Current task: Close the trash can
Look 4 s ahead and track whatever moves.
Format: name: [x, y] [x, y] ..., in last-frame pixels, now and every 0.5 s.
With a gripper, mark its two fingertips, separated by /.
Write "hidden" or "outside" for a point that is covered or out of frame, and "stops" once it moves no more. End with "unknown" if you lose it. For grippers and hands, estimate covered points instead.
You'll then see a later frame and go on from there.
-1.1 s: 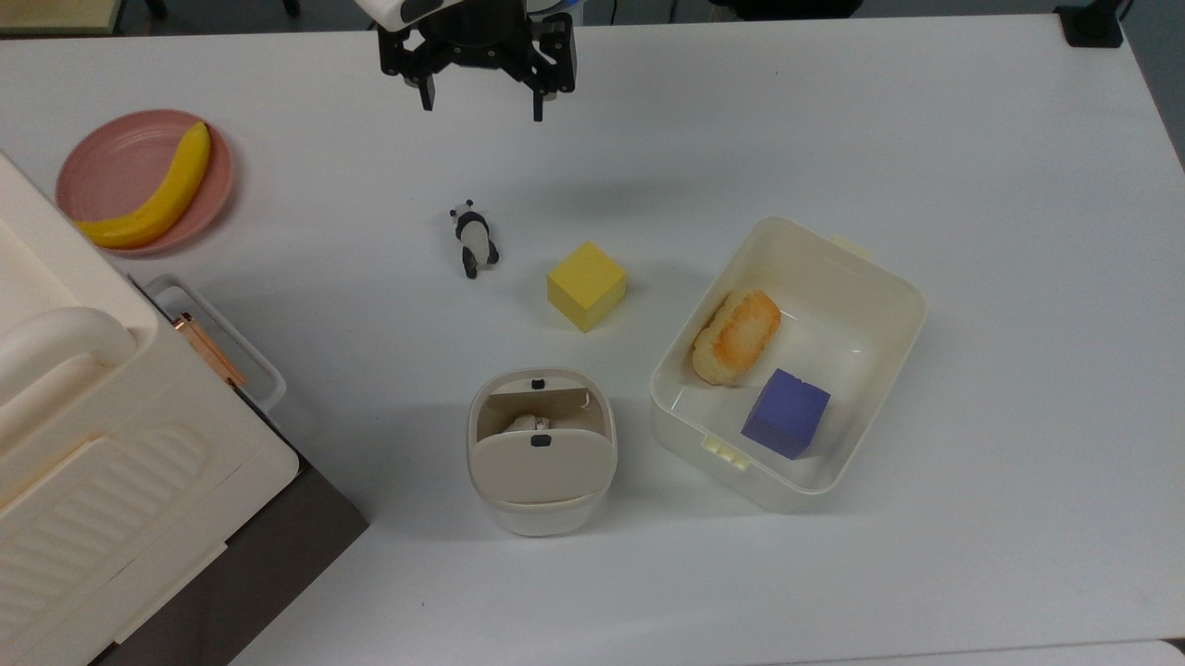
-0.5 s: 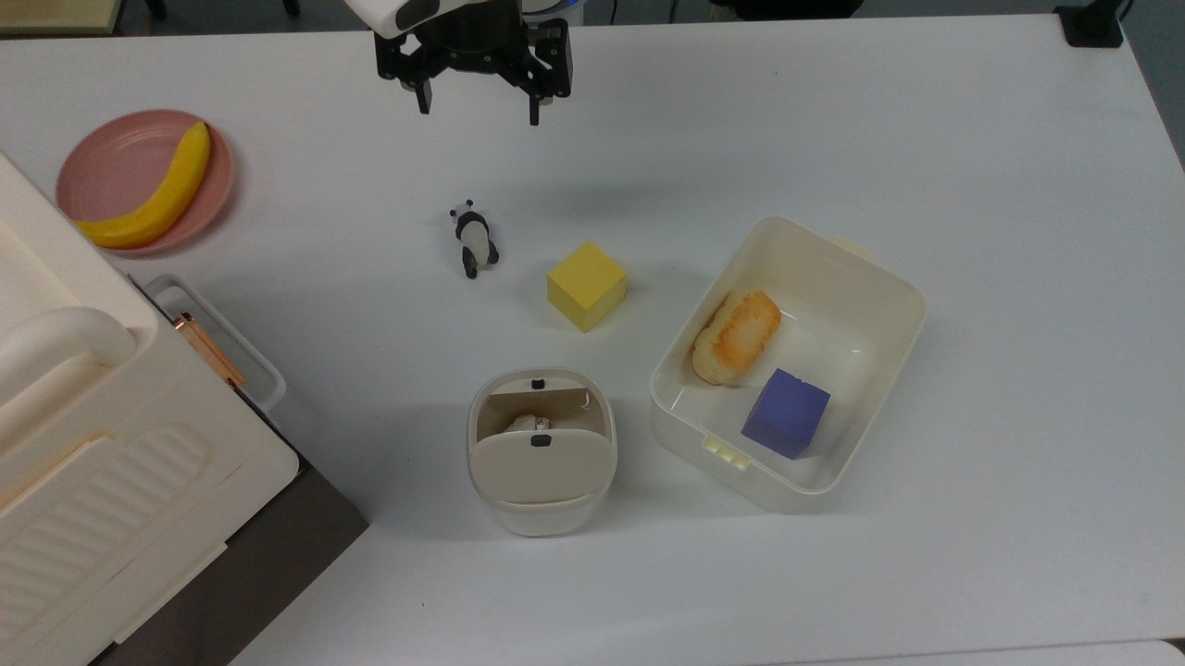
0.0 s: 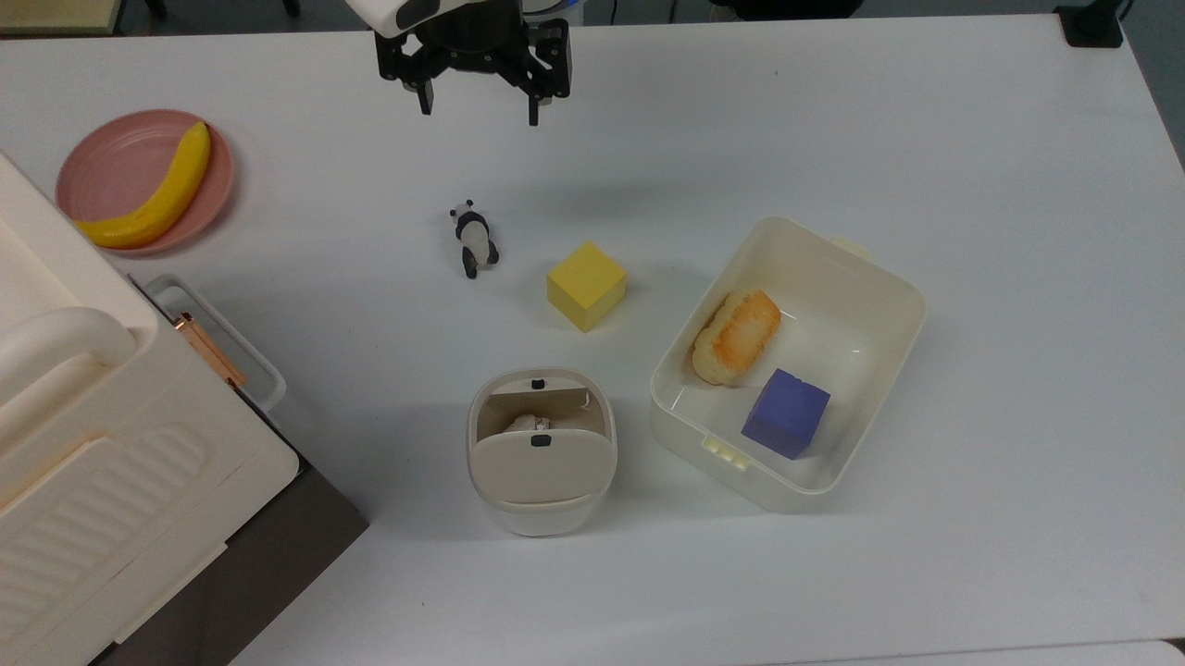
white trash can lid: [541, 466] [541, 466] [541, 466] [541, 466] [541, 466] [541, 459] [541, 442] stops
gripper: [434, 108]/[532, 118] [461, 118]/[520, 121] [494, 139]/[497, 139] [484, 259]/[485, 259] [477, 408]/[478, 408] [508, 458]/[509, 458] [516, 440]/[517, 440] [523, 413]/[524, 414] [533, 414]/[534, 414]

